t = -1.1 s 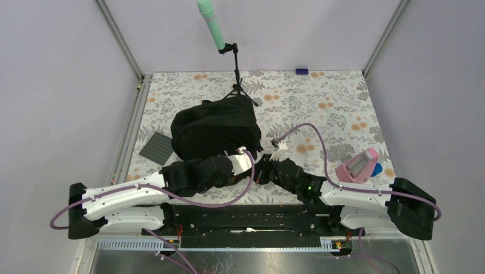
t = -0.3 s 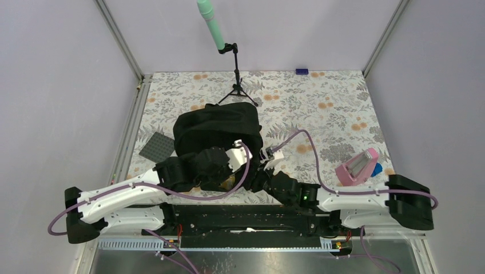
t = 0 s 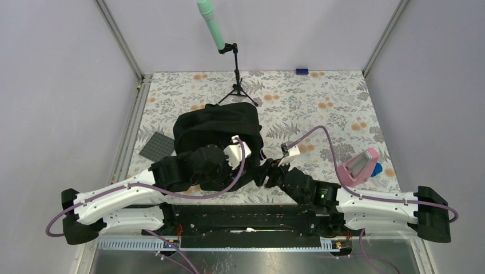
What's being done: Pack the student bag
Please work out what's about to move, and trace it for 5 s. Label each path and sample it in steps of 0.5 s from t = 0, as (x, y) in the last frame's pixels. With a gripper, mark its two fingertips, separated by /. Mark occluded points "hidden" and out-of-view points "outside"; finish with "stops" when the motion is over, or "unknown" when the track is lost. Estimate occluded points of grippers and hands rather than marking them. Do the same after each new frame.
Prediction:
black backpack: (218, 145) (218, 145) (218, 145) (218, 145) (218, 145) (218, 144) (217, 144) (218, 143) (219, 141) (224, 137) (231, 131)
robot's left gripper: (230, 161)/(239, 175) (247, 169)/(259, 180) (248, 186)/(263, 191) (239, 185)/(254, 188) (238, 176)/(249, 178) (240, 173)/(243, 173) (239, 171)/(239, 171) (237, 168)/(237, 168) (233, 173)/(233, 173) (224, 174)/(224, 174) (218, 172)/(218, 172)
robot's right gripper: (249, 169)/(260, 166) (263, 164)/(277, 163) (263, 164)/(276, 164) (258, 166)/(271, 165) (255, 167)/(267, 166) (254, 168)/(263, 167) (246, 166)/(255, 164) (252, 161)/(252, 161) (254, 158)/(254, 158) (264, 150)/(264, 150) (274, 141)/(274, 141)

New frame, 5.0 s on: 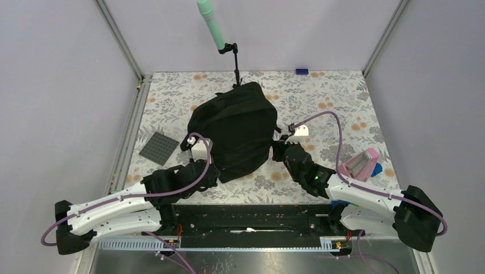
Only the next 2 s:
robot's left gripper: (218, 172)/(218, 172) (205, 169)/(226, 173) (200, 164)/(221, 168) (179, 150)/(202, 154) (144, 138)/(170, 136)
robot's right gripper: (274, 140)/(274, 140) (269, 140)/(284, 138) (283, 146)/(304, 140) (320, 140)/(343, 143) (333, 139)/(358, 140)

